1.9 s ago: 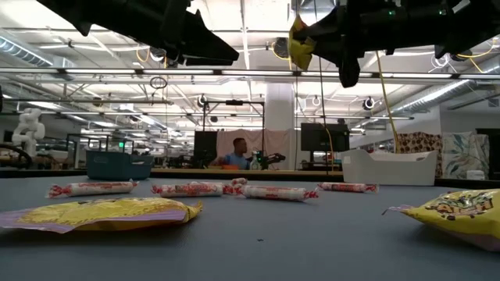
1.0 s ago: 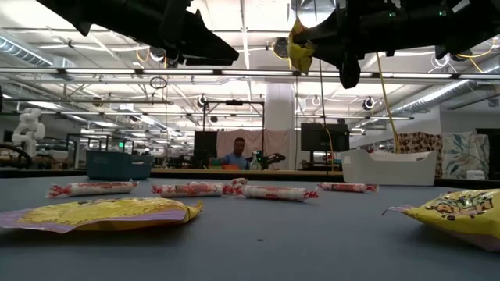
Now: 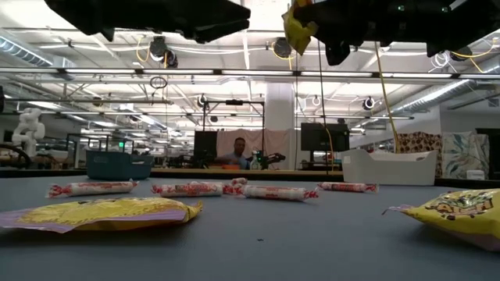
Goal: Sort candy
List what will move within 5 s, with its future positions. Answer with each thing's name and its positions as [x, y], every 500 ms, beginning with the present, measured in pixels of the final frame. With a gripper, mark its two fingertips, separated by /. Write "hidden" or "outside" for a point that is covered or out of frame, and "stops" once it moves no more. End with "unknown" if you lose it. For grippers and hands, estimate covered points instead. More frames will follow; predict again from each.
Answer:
yellow candy packet: [299, 25] [298, 29] [298, 34] [286, 44] [234, 77] [182, 110] [147, 133] [132, 146] [141, 160] stops
robot's left gripper: [249, 24]/[250, 14] [285, 29]/[285, 18] [294, 33]/[293, 31] [292, 41]/[292, 40] [272, 70]/[273, 71] [183, 105]/[185, 108] [143, 128]/[146, 131] [129, 139]/[134, 142] [128, 134]/[136, 142] [142, 146]/[147, 150] [131, 151]/[136, 155]
robot's right gripper: [295, 14]/[293, 20] [292, 21]/[290, 27] [292, 22]/[290, 28] [291, 31]/[289, 43] [302, 67]/[306, 82] [305, 74]/[308, 86] [306, 77]/[309, 88] stops

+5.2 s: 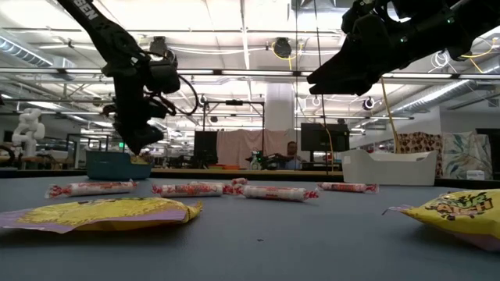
yellow candy packet: [461, 216] [461, 216] [461, 216] [461, 216] [461, 216] [462, 216] [464, 217] [466, 213] [414, 126] [349, 33] [289, 4]
robot's left gripper: [134, 149]/[138, 153] [138, 152]/[143, 156] [180, 100]/[184, 100] [213, 72]/[216, 70] [211, 62]/[211, 58] [202, 40]/[200, 32] [196, 41]/[193, 33] [197, 41]/[194, 33] [204, 47]/[202, 41] [209, 27]/[208, 23] [205, 31]/[204, 28]
robot's right gripper: [307, 79]/[309, 91] [308, 78]/[309, 91] [337, 70]/[324, 96] [380, 37]/[353, 79] [466, 30]/[396, 98] outside/[415, 160] outside/[436, 190] outside/[448, 223] [497, 188]/[445, 191] [332, 35]/[317, 47] outside

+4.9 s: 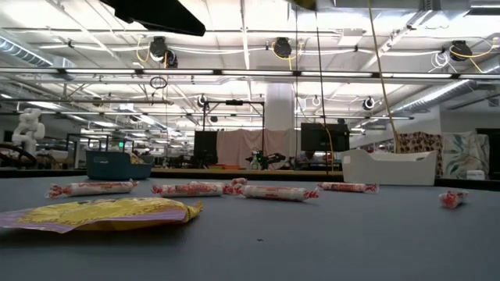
yellow candy packet: [303, 2] [230, 16] [228, 5] [237, 2] [236, 6] [232, 12] [226, 21] [226, 33] [227, 35] [223, 33] [219, 31]
robot's left gripper: [205, 31]/[204, 28] [189, 44]/[190, 45] [206, 25]/[210, 22] [227, 25]/[241, 18] [234, 25]/[244, 24] [237, 31]/[239, 31] [222, 40]/[224, 42] [224, 44]/[225, 47] stops
robot's right gripper: outside [226, 3]/[230, 10] outside outside outside/[240, 6] [229, 8]/[240, 25] [247, 23]/[260, 39] [261, 64]/[271, 74] stops

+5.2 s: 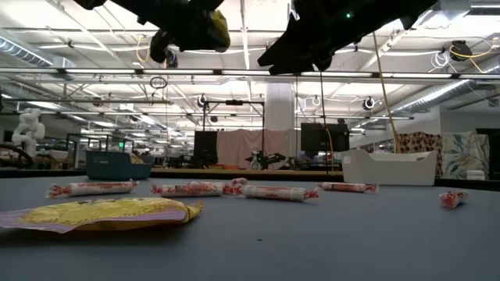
yellow candy packet: [218, 30] [220, 30] [185, 58] [148, 93] [134, 119] [133, 137] [131, 156] [131, 159] [131, 159] [123, 160] [118, 159]
robot's left gripper: [224, 46]/[227, 43] [225, 47]/[227, 46] [189, 60]/[192, 60] [123, 111]/[126, 112] [115, 137]/[118, 138] [107, 142]/[117, 147] [129, 138]/[137, 141] [133, 151]/[134, 152] [132, 145]/[133, 146] [123, 157]/[124, 158] [132, 144]/[134, 144]
robot's right gripper: [260, 62]/[270, 72] [260, 60]/[270, 71] [261, 61]/[270, 70] [260, 64]/[270, 72] [264, 71]/[272, 77] [267, 75]/[274, 81] [267, 74]/[274, 81] [267, 73]/[274, 81] [267, 73]/[274, 81] [264, 69]/[272, 77] [265, 68]/[272, 78]

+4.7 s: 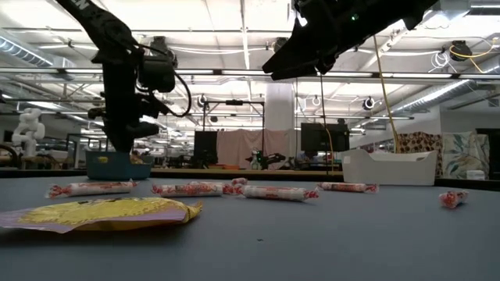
yellow candy packet: [102, 215] [102, 215] [102, 215] [102, 215] [101, 213] [98, 200] [108, 165] [161, 126] [214, 87] [232, 69] [228, 67]
robot's left gripper: [124, 156]/[125, 157] [140, 130]/[142, 130] [159, 102]/[160, 101] [162, 88]/[162, 87] [147, 107]/[146, 106] [141, 106]/[140, 105] [149, 101]/[148, 100] [193, 36]/[192, 33] [204, 40]/[185, 47] [211, 63]/[198, 88] [211, 70]/[210, 72]
robot's right gripper: [264, 69]/[272, 77] [269, 54]/[268, 73] [274, 52]/[268, 87] [199, 62]/[204, 108] [149, 188]/[175, 201] [163, 208]/[176, 209] [163, 123]/[164, 124] [245, 61]/[245, 63] [255, 59]/[255, 59] [248, 67]/[248, 68] [243, 62]/[243, 62]

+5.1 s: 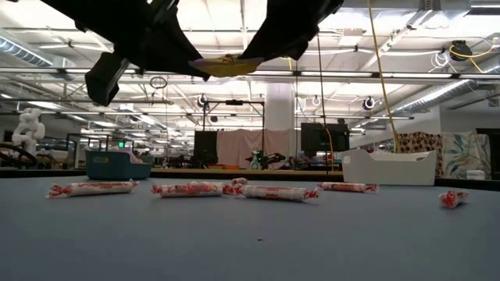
yellow candy packet: [227, 66] [230, 54] [214, 22] [203, 24] [208, 7] [209, 4] [206, 1] [186, 34] [166, 68] [144, 107] [129, 135]
robot's left gripper: [210, 72]/[210, 72] [214, 55]/[214, 56] [202, 28]/[203, 28] [191, 34]/[191, 34] [195, 2]/[195, 2] outside outside outside [168, 46]/[168, 46] [131, 108]/[131, 108] [114, 142]/[115, 142]
robot's right gripper: [243, 62]/[244, 63] [287, 81]/[286, 84] [243, 82]/[248, 87] [232, 58]/[240, 66] [233, 46]/[239, 58] [234, 31]/[239, 48] [234, 32]/[239, 47] [232, 27]/[237, 40] [232, 30]/[237, 41] [231, 45]/[237, 53] [231, 53]/[238, 58]

